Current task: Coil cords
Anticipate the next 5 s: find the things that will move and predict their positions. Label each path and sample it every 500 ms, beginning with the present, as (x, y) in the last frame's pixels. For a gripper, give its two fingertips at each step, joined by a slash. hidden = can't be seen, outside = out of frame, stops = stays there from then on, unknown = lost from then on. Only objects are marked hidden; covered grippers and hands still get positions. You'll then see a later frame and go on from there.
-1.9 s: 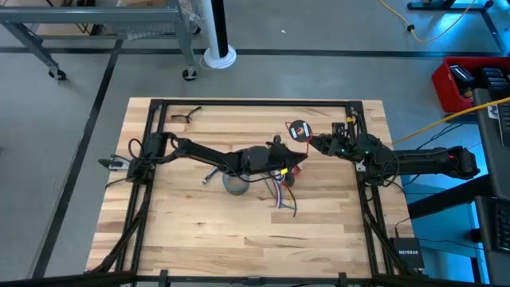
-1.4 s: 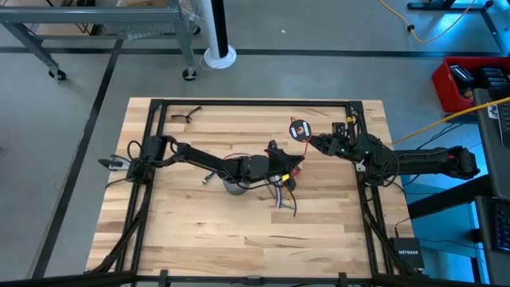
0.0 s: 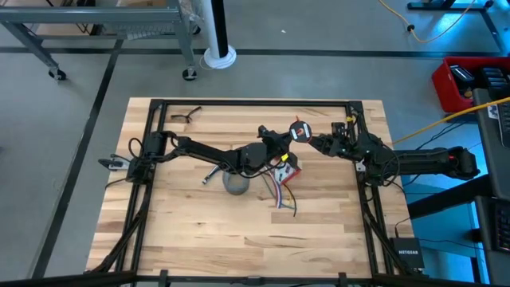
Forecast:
black wire spool: (300, 132) (300, 131) (300, 133) (300, 136) (300, 140) (301, 147) (298, 141) (295, 132) stops
thin red wire: (292, 143) (288, 143) (292, 148) (298, 154) (304, 160) (307, 165) (305, 160) (300, 152) stops
robot's left gripper: (295, 130)/(295, 131) (287, 138)/(287, 138) (284, 148)/(284, 148) (283, 151)/(285, 153) (282, 144)/(287, 148) (293, 151)/(295, 156) (289, 152)/(290, 156) (300, 149)/(303, 153) (297, 143)/(300, 147) stops
robot's right gripper: (303, 138)/(303, 138) (303, 136)/(303, 136) (304, 132)/(304, 132) (303, 135)/(303, 135) (303, 144)/(303, 144) (303, 151)/(303, 151) (301, 142)/(301, 142) (298, 137)/(298, 137) stops

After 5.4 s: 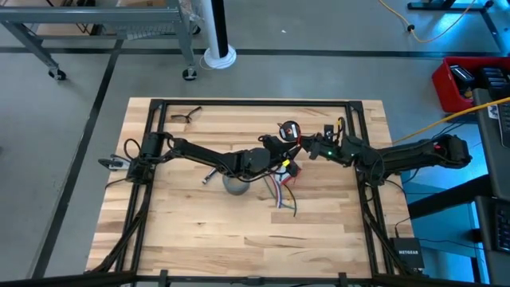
black wire spool: (290, 132) (290, 133) (289, 134) (289, 135) (290, 137) (291, 140) (292, 142) (290, 142) stops
robot's left gripper: (298, 141)/(301, 145) (300, 144)/(300, 144) (298, 149)/(298, 149) (301, 140)/(301, 140) (304, 135)/(304, 136) (306, 134)/(306, 134) (307, 135)/(307, 135) (305, 136)/(305, 136) (295, 137)/(295, 137) (294, 137)/(294, 137) (293, 133)/(293, 133)

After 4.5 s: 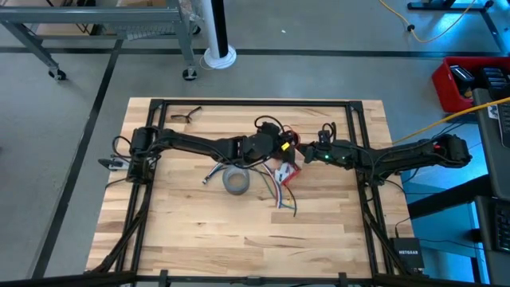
thin red wire: (296, 148) (294, 146) (292, 143) (293, 142) (296, 143) (300, 145) (302, 151) (297, 159) (291, 167) (286, 172) (284, 174)
robot's left gripper: (294, 137)/(294, 137) (293, 133)/(293, 133) (292, 126)/(292, 126) (294, 126)/(294, 126) (300, 127)/(300, 127) (305, 131)/(305, 131) (308, 138)/(308, 138) (307, 157)/(307, 157) (303, 170)/(303, 170) (296, 177)/(296, 177) (293, 180)/(293, 180)

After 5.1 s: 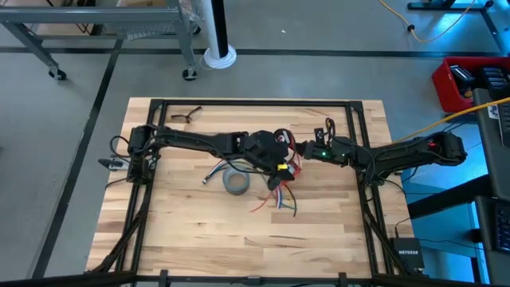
black wire spool: (284, 139) (284, 133) (288, 130) (293, 128) (306, 125) (306, 133) stops
thin red wire: (284, 175) (281, 169) (278, 166) (274, 165) (271, 158) (269, 157) (273, 160) (278, 164) (285, 164) (287, 165) (289, 167)
robot's left gripper: (293, 179)/(293, 179) (290, 171)/(290, 171) (287, 166)/(287, 166) (280, 164)/(280, 164) (273, 160)/(273, 160) (272, 149)/(272, 149) (274, 154)/(275, 155) (275, 154)/(279, 159) (286, 155)/(289, 160) (297, 148)/(300, 154) (293, 144)/(297, 150)
robot's right gripper: (286, 144)/(286, 144) (287, 139)/(287, 139) (289, 136)/(288, 136) (295, 134)/(295, 134) (310, 129)/(310, 129) (310, 138)/(310, 138) stops

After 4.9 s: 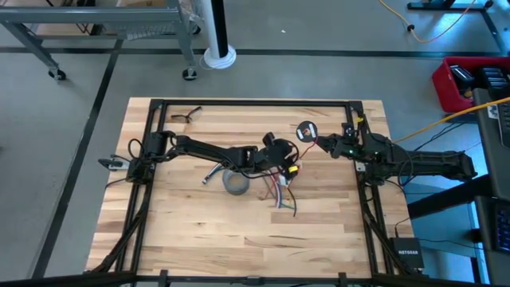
black wire spool: (307, 132) (307, 132) (307, 132) (307, 132) (307, 132) (307, 132) (306, 136) (304, 142) (302, 146) (298, 149) (294, 147)
thin red wire: (289, 167) (289, 167) (290, 167) (290, 166) (290, 166) (291, 166) (286, 166) (279, 165) (271, 161) (272, 160) (280, 160)
robot's left gripper: (294, 147)/(298, 152) (292, 147)/(296, 152) (297, 160)/(301, 165) (299, 159)/(302, 165) (295, 154)/(299, 160) (293, 154)/(297, 159) (289, 151)/(290, 153) (282, 149)/(283, 150) (275, 146)/(275, 146) (281, 143)/(282, 143) (291, 142)/(291, 142)
robot's right gripper: (311, 137)/(311, 137) (311, 137)/(311, 137) (311, 137)/(311, 137) (311, 137)/(311, 137) (311, 137)/(311, 137) (311, 137)/(311, 137) (311, 138)/(311, 138) (308, 147)/(308, 147) (310, 150)/(310, 150) (303, 153)/(303, 153) (300, 151)/(300, 151)

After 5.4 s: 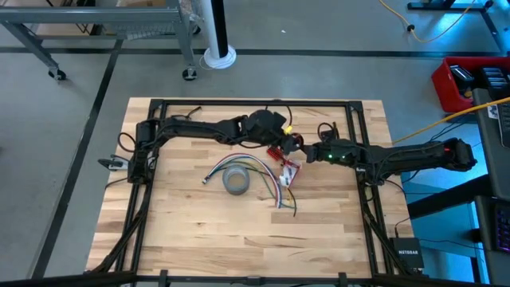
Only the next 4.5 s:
black wire spool: (293, 142) (293, 134) (295, 127) (297, 127) (305, 130) (310, 133) (310, 133) (311, 132) (309, 138) (306, 151)
robot's left gripper: (299, 142)/(299, 142) (303, 147)/(303, 148) (302, 151)/(302, 152) (295, 153)/(295, 153) (292, 152)/(292, 152) (292, 152)/(292, 152) (292, 155)/(292, 155) (290, 157)/(292, 162) (288, 159)/(289, 160) (282, 157)/(282, 157)
robot's right gripper: (299, 147)/(299, 147) (297, 139)/(297, 139) (298, 132)/(298, 132) (299, 132)/(299, 132) (308, 137)/(308, 137) (315, 138)/(315, 138) (314, 139)/(314, 139) (315, 138)/(315, 138) (313, 142)/(313, 142) (312, 158)/(312, 158)

